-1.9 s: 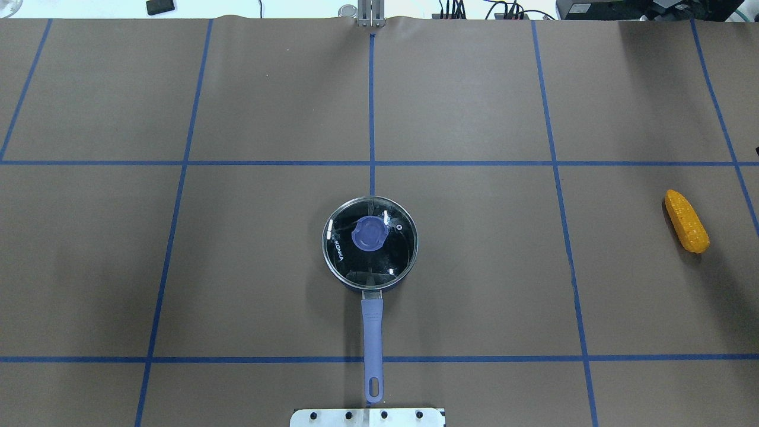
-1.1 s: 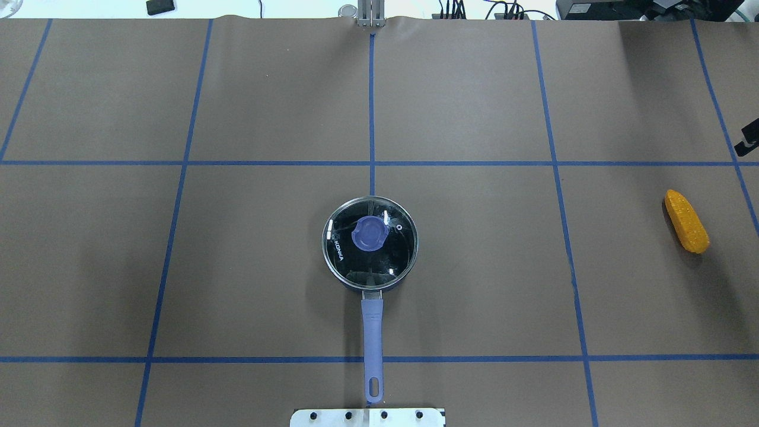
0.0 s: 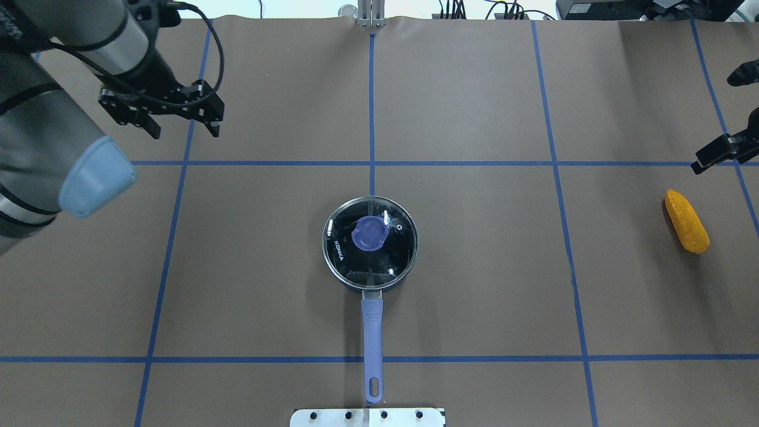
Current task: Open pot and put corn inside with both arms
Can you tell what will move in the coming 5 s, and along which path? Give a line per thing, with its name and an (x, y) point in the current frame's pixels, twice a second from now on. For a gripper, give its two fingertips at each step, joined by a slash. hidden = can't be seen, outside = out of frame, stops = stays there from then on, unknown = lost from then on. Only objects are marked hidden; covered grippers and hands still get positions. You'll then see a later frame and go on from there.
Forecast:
yellow corn cob: (687, 222) (687, 222) (687, 222) (687, 222) (687, 222) (687, 222) (685, 221) (673, 214) (653, 199) (640, 189) (638, 186)
robot's left gripper: (159, 134)/(214, 132) (253, 162)/(308, 158) (295, 177)/(349, 175) (302, 180)/(356, 177) (302, 180)/(356, 178) (301, 181)/(355, 178) (300, 181)/(354, 179) (301, 183)/(354, 181) (320, 207)/(373, 206) (336, 229)/(388, 230) (347, 235)/(396, 236)
robot's right gripper: (696, 169)/(737, 159) (686, 181)/(726, 169) (670, 204)/(708, 189) (675, 221)/(711, 204) (671, 229)/(707, 211) (672, 233)/(704, 216) (676, 235)/(701, 222) (667, 224)/(682, 216) (644, 208)/(659, 200) (634, 200)/(649, 193) (630, 196)/(645, 189)

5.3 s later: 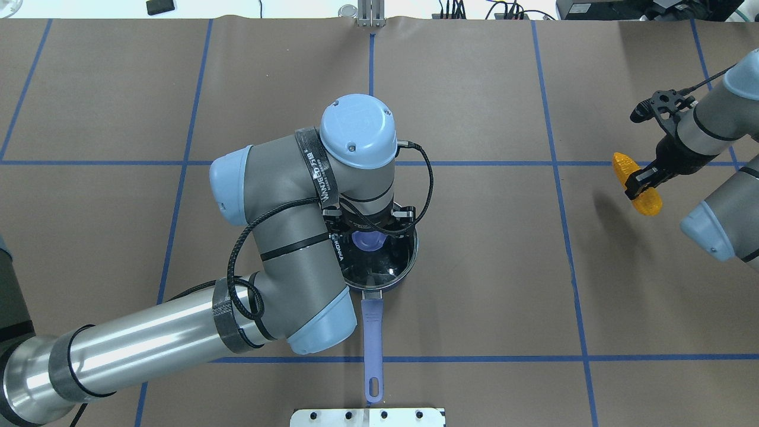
glass lid with blue knob: (370, 242) (369, 238) (350, 219) (308, 191) (268, 177) (226, 163) (201, 158) (149, 171) (123, 188) (114, 201) (118, 204)
yellow corn cob: (637, 184) (624, 171) (569, 171) (500, 188) (449, 204) (400, 223) (379, 248) (365, 251) stops
robot's left gripper: (348, 236)/(394, 237) (354, 235)/(388, 236) (339, 213)/(374, 213) (287, 185)/(322, 186) (237, 166)/(272, 170) (198, 154)/(232, 160) (180, 149)/(214, 154) (127, 160)/(158, 167) (88, 183)/(116, 191) (91, 193)/(118, 200) (86, 191)/(121, 200)
robot's right gripper: (629, 195)/(645, 188) (618, 185)/(634, 178) (567, 180)/(585, 173) (489, 200)/(508, 194) (427, 219)/(447, 216) (382, 228)/(403, 228) (369, 262)/(390, 260) (354, 255)/(402, 250) (359, 228)/(409, 225) (366, 215)/(416, 213) (372, 208)/(421, 205)

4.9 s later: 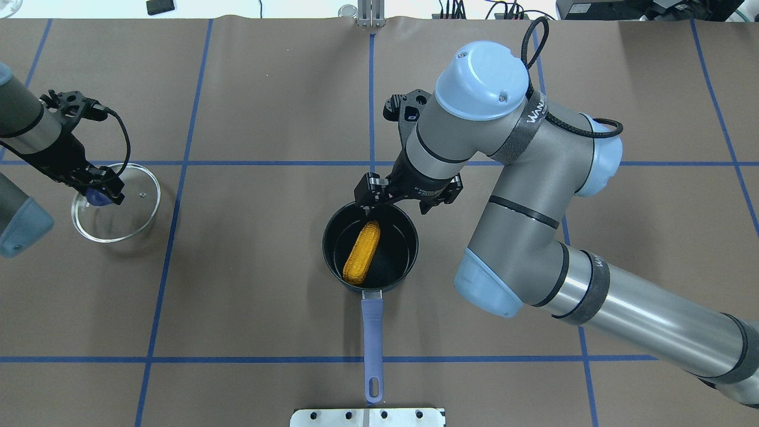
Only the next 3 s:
robot's left gripper: (91, 193)/(120, 201) (51, 179)/(93, 188) outside outside outside outside outside
robot's right gripper: (370, 212)/(420, 209) (386, 183)/(436, 181) (445, 138)/(492, 132) (539, 104)/(588, 103) (665, 105)/(716, 97) (757, 148)/outside outside

